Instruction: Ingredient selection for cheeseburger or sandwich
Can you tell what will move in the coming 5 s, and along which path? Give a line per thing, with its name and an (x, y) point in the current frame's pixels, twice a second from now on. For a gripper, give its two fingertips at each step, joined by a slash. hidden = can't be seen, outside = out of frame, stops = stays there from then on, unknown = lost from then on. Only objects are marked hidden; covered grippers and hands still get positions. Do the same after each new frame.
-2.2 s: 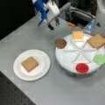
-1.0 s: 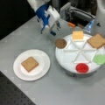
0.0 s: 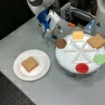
gripper: (57, 39)/(61, 33) (58, 39)/(62, 33) (59, 41)/(62, 37) (60, 39)/(60, 38) (59, 36)/(59, 36) (59, 36)/(59, 36) (59, 38)/(60, 35) (57, 40)/(61, 33) (56, 42)/(60, 35) (53, 44)/(57, 38) (54, 45)/(58, 38)

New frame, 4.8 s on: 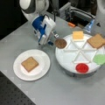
gripper: (53, 45)/(57, 38) (54, 45)/(58, 38) (53, 48)/(57, 41) (53, 46)/(57, 39) (55, 45)/(58, 37) (55, 44)/(59, 36) (55, 44)/(59, 37) (56, 44)/(59, 37) (56, 45)/(60, 38) (57, 44)/(60, 39) (58, 42)/(58, 42)

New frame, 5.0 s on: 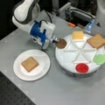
brown burger patty: (61, 43) (58, 42) (55, 40) (50, 39) (44, 39) (36, 43) (29, 50) (27, 56) (26, 58) (26, 58) (26, 59)
gripper: (58, 42)/(58, 42) (57, 41)/(57, 41) (54, 38)/(54, 38) (47, 36)/(47, 36) (41, 36)/(41, 35) (33, 42)/(33, 41) (27, 48)/(27, 48) (25, 54)/(25, 54) (25, 56)/(25, 56) (24, 56)/(25, 56) (25, 57)/(25, 57)

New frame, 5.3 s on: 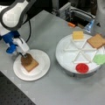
brown burger patty: (27, 59) (27, 60) (28, 60) (28, 61) (31, 63) (32, 64) stops
gripper: (25, 57)/(25, 57) (25, 58)/(26, 58) (26, 58)/(26, 58) (26, 58)/(26, 58) (25, 58)/(28, 59) (24, 57)/(29, 59) (24, 54)/(29, 56) (32, 48)/(38, 52) (44, 45)/(52, 51) (60, 45)/(71, 50) (75, 43)/(87, 50)

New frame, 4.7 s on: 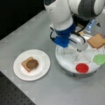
gripper: (68, 44)/(79, 50) (76, 43)/(88, 49) (77, 42)/(90, 48) (79, 41)/(93, 47) (75, 44)/(89, 49) (72, 47)/(85, 53) (72, 47)/(85, 53) (72, 47)/(85, 53) (72, 47)/(85, 52) stops

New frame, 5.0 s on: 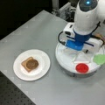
bread slice: (97, 41) (97, 41) (97, 41) (97, 41) (97, 41) (95, 40) (93, 38) (92, 37) hidden hidden hidden
green lettuce leaf: (100, 59) (100, 59) (100, 59) (100, 59) (100, 59) (101, 58) (102, 56) (102, 53) (102, 50) (101, 48) (101, 47)
red tomato slice: (82, 68) (82, 68) (82, 68) (82, 68) (83, 68) (85, 68) (87, 68) (91, 67) (94, 65) (96, 64) (97, 63)
gripper: (72, 47)/(86, 52) (73, 47)/(86, 52) (73, 47)/(86, 52) (73, 48)/(86, 53) (72, 50)/(86, 53) (72, 50)/(86, 53) (72, 51)/(86, 52) (72, 52)/(86, 51) (72, 53)/(86, 50) (72, 53)/(85, 50) (72, 54)/(85, 49)

